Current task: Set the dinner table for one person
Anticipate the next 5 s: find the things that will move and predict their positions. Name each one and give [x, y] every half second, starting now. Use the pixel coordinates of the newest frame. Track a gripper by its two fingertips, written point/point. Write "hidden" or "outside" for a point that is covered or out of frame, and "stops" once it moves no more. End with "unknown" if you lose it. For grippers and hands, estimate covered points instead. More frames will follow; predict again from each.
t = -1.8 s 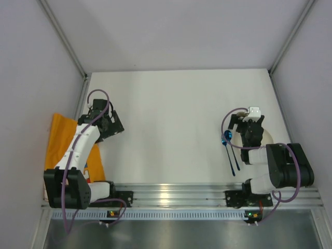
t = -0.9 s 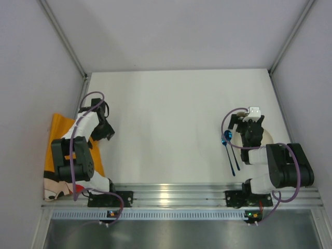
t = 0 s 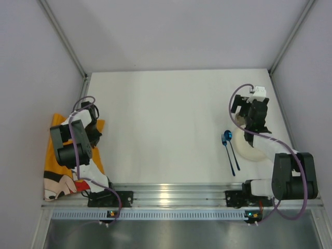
orange Mickey Mouse placemat: [73, 155] [87, 151] [122, 139] [148, 133] [157, 133] stops
blue fork: [228, 154] [228, 154] [228, 154] [228, 154] [228, 154] [228, 154] [228, 154] [228, 154] [228, 153] [218, 138] [197, 124]
robot's left gripper: [93, 147]/[94, 147] [110, 137]/[110, 137] [168, 109]/[168, 109] [198, 125]/[198, 125] [206, 125]/[206, 125] [194, 113]/[209, 109] [149, 137]/[165, 132] [139, 138]/[155, 133] [136, 141]/[152, 136] [138, 141]/[153, 138] [156, 132]/[168, 132]
robot's right gripper: [235, 102]/[254, 104] [229, 85]/[247, 88] [228, 91]/[246, 94] [237, 93]/[257, 96] [235, 96]/[255, 100] [244, 105]/[263, 113] [230, 146]/[239, 150] [227, 151]/[234, 155] [228, 151]/[231, 152] [224, 142]/[225, 142] [189, 115]/[190, 115]

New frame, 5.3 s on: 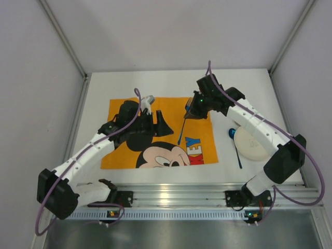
blue fork: [184, 120] [185, 122] [186, 126] [186, 127] [185, 128] [178, 125] [153, 120] [122, 131] [113, 132] [112, 135] [112, 135]
robot's left gripper: [162, 132]/[173, 132] [176, 131]/[184, 131] [181, 130]/[187, 131] [177, 128]/[183, 128] [179, 126]/[185, 126] [185, 134]/[185, 134] [147, 126]/[148, 126] [121, 140]/[121, 140] [111, 139]/[112, 139] [100, 137]/[117, 134] [104, 131]/[120, 123]
robot's right gripper: [185, 117]/[186, 117] [185, 117]/[185, 117] [186, 120]/[186, 120] [186, 120]/[186, 120] [186, 122]/[186, 122] [184, 123]/[185, 123] [177, 117]/[189, 123] [178, 117]/[190, 123] [181, 123]/[193, 129] [186, 117]/[198, 123] [225, 110]/[243, 118]

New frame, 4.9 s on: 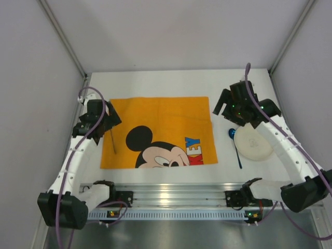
cream round plate: [254, 142] [254, 142] [254, 142] [254, 142] [255, 141] [251, 131] [185, 115] [160, 124] [149, 126] stops
robot's left gripper: [99, 129]/[116, 120] [118, 133]/[133, 127] [116, 137]/[132, 132] [116, 139]/[131, 133] [115, 140]/[131, 134] [115, 141]/[131, 135] [112, 142]/[128, 136] [108, 146]/[125, 139] stops
robot's right gripper: [215, 111]/[232, 119] [259, 108]/[277, 120] [238, 122]/[252, 131] [235, 125]/[245, 131] [240, 130]/[240, 130] [237, 122]/[238, 123] [170, 108]/[171, 108] [143, 125]/[143, 125] [142, 133]/[158, 130] [222, 125]/[234, 130] [232, 141]/[240, 144]

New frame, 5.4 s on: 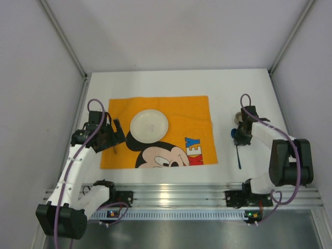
blue spoon: [237, 147] [226, 144] [195, 131] [185, 131] [181, 131] stops
small brownish cup: [241, 119] hidden [241, 119] hidden [241, 119] [241, 118] [235, 115] [206, 106] [195, 103] stops
robot's left gripper: [108, 146]/[125, 140] [108, 146]/[124, 140] [108, 147]/[124, 140] [108, 147]/[125, 140] [108, 147]/[125, 140] [108, 147]/[125, 140] [108, 147]/[125, 140] [108, 147]/[125, 140] [108, 147]/[124, 140] [104, 131]/[123, 127] [110, 129]/[127, 128]
robot's right gripper: [236, 144]/[238, 144] [229, 141]/[229, 141] [197, 127]/[197, 127] [178, 124]/[186, 125] [213, 110]/[225, 114] [242, 121]/[252, 128] [244, 119]/[244, 120] [199, 94]/[200, 94] [193, 104]/[206, 108] [208, 88]/[227, 90] [218, 122]/[236, 123]

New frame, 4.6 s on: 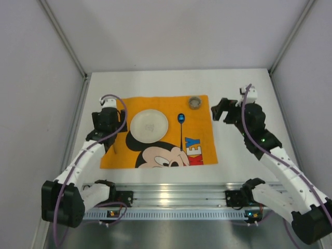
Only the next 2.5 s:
robot's left gripper: [102, 126]/[121, 124] [110, 124]/[127, 123] stops
robot's right gripper: [212, 107]/[231, 108] [220, 123]/[239, 123] [222, 127]/[242, 127] [231, 127]/[250, 127] [229, 118]/[248, 117] [231, 116]/[249, 115]

